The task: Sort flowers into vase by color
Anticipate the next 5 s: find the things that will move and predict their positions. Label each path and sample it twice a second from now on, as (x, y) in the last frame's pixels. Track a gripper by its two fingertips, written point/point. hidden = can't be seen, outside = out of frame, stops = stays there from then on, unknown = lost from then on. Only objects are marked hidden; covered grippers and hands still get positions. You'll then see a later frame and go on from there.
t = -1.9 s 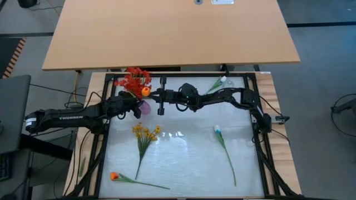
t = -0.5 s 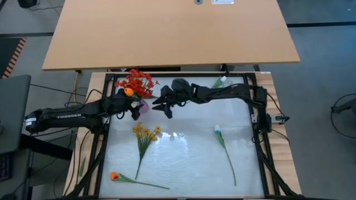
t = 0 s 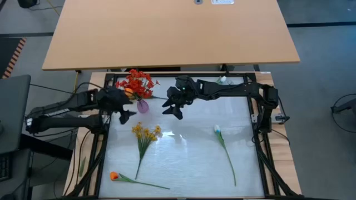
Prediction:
orange tulip: (137, 181) (137, 181) (137, 181) (137, 181) (137, 181) (138, 175) (143, 161) (148, 148) (146, 145) (146, 144) (148, 143)
robot's left gripper: (133, 104)/(136, 113) (123, 131)/(122, 137) (131, 156)/(130, 166) (136, 172)/(133, 185) (133, 174)/(130, 184) (126, 178)/(126, 178) (132, 152)/(132, 153) (141, 149)/(141, 149) (144, 146)/(144, 146) (132, 143)/(132, 144) (140, 143)/(140, 143)
robot's right gripper: (162, 114)/(162, 107) (167, 126)/(165, 120) (179, 133)/(174, 127) (178, 146)/(175, 140) (179, 157)/(177, 149) (175, 157)/(173, 149) (164, 138)/(161, 129) (159, 142)/(158, 134) (159, 151)/(158, 145) (158, 144)/(157, 136) (156, 145)/(155, 138)

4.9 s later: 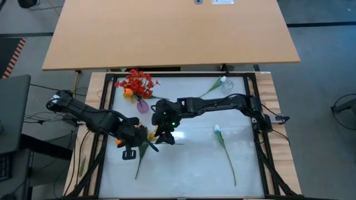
orange tulip: (147, 143) (150, 142) (152, 141) (156, 136) (160, 131) (169, 104) (147, 67) (140, 65) (135, 64) (127, 57) (121, 41)
robot's left gripper: (139, 144)/(139, 144) (142, 142)/(142, 142) (145, 140)/(145, 140) (146, 140)/(146, 140) (140, 131)/(139, 138) (129, 89)/(132, 96) (151, 79)/(154, 87) (146, 64)/(149, 71) (147, 69)/(147, 70) (143, 65)/(143, 65) (124, 44)/(124, 44)
robot's right gripper: (156, 144)/(155, 137) (156, 145)/(155, 138) (158, 145)/(158, 139) (159, 142)/(159, 142) (167, 132)/(167, 131) (178, 108)/(177, 107) (154, 78)/(154, 78) (147, 75)/(147, 74) (145, 74)/(145, 74) (147, 78)/(145, 74) (158, 96)/(155, 89)

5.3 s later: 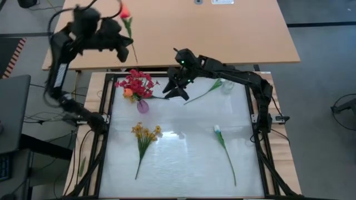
orange tulip: (129, 31) (140, 40) (146, 51) (145, 57) (144, 63) (143, 68) (142, 72) (142, 76) (140, 79) (139, 82) (137, 83)
orange tulip: (133, 97) (133, 97) (133, 97) (133, 97) (133, 97) (132, 98) (131, 99) (129, 100) (126, 101) (123, 104) (123, 105)
red flower bunch: (137, 87) (137, 87) (137, 87) (137, 87) (137, 88) (137, 88) (136, 89) (135, 90) (133, 92) (131, 94) (132, 94)
purple glass vase: (143, 106) (143, 106) (143, 106) (143, 106) (143, 106) (142, 107) (141, 107) (140, 108) (138, 110) (136, 112) (136, 113)
robot's left gripper: (133, 41)/(133, 41) (142, 50)/(142, 50) (145, 60)/(145, 60) (149, 69)/(149, 69) (146, 69)/(146, 69) (140, 76)/(140, 76) (141, 81)/(141, 81) (141, 83)/(141, 83) (137, 80)/(137, 80) (140, 87)/(140, 87) (135, 86)/(135, 86)
robot's right gripper: (165, 97)/(163, 92) (171, 95)/(169, 92) (170, 95)/(169, 93) (173, 98)/(173, 96) (172, 103)/(171, 101) (170, 102)/(169, 100) (169, 101)/(168, 99) (170, 101)/(169, 100) (170, 101)/(169, 99) (170, 101)/(170, 99) (171, 97)/(171, 95)

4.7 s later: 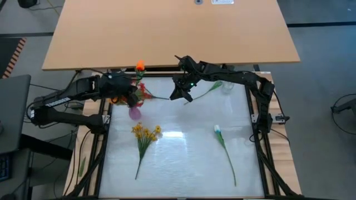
orange tulip: (138, 83) (136, 84) (134, 85) (134, 86) (133, 88) (133, 89) (133, 89) (132, 90) (131, 93) (130, 96) (130, 92)
orange tulip: (122, 104) (123, 106) (125, 107) (124, 108) (123, 109) (122, 109) (122, 109) (122, 110) (122, 112) (121, 114) (119, 110)
robot's left gripper: (137, 88)/(137, 88) (134, 86)/(134, 86) (134, 89)/(134, 89) (134, 92)/(134, 92) (133, 94)/(133, 94) (132, 95)/(132, 95) (132, 95)/(132, 95) (132, 97)/(132, 97) (131, 99)/(131, 99) (130, 101)/(130, 101) (126, 97)/(129, 100)
robot's right gripper: (171, 99)/(170, 98) (168, 101)/(167, 99) (156, 103)/(155, 100) (143, 116)/(142, 107) (133, 113)/(133, 105) (131, 114)/(131, 105) (127, 114)/(127, 107) (129, 106)/(129, 103) stops

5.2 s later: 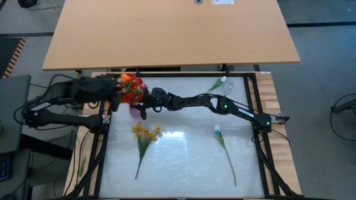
orange tulip: (119, 106) (123, 100) stops
yellow flower bunch: (144, 144) (144, 144) (144, 144) (144, 144) (144, 144) (144, 144) (144, 144) (144, 144) (144, 144) (139, 141) (156, 129)
robot's left gripper: (123, 89)/(126, 93) (110, 73)/(113, 77) (112, 75)/(115, 80) (115, 75)/(118, 81) (118, 76)/(121, 81) (118, 75)/(121, 80) (119, 74)/(122, 80) (123, 76)/(126, 82) (132, 86)/(133, 92) (130, 88)/(131, 94) (124, 83)/(126, 89)
robot's right gripper: (129, 105)/(130, 101) (131, 105)/(132, 99) (149, 108)/(148, 99) (153, 97)/(156, 89) (155, 102)/(156, 93) (158, 95)/(159, 86) (164, 109)/(172, 103) (148, 139)/(158, 136) (138, 153)/(147, 153) (142, 146)/(143, 146) (158, 132)/(158, 132)

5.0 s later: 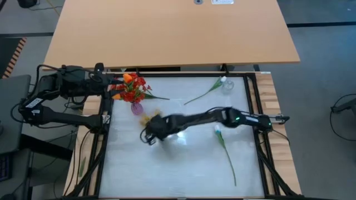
yellow flower bunch: (156, 129) (173, 127) (173, 127) (183, 109) (194, 91) (222, 64) (234, 57) (231, 61) (229, 64) (228, 66) (227, 67)
robot's left gripper: (124, 83)/(126, 89) (129, 81)/(130, 88) (130, 81)/(131, 87) (132, 81)/(134, 87) (130, 78)/(133, 83) (131, 67)/(134, 71) (135, 62)/(138, 67) (138, 63)/(142, 68) (138, 63)/(141, 67) (137, 64)/(141, 69) (138, 67)/(141, 72)
robot's right gripper: (158, 132)/(158, 132) (188, 113)/(189, 111) (178, 134)/(184, 124) (178, 135)/(181, 128) (185, 119)/(185, 119) (215, 70)/(216, 69) (229, 59)/(229, 59) (229, 62)/(230, 62) (226, 68)/(231, 65) (228, 72)/(235, 67) (216, 87)/(221, 83)

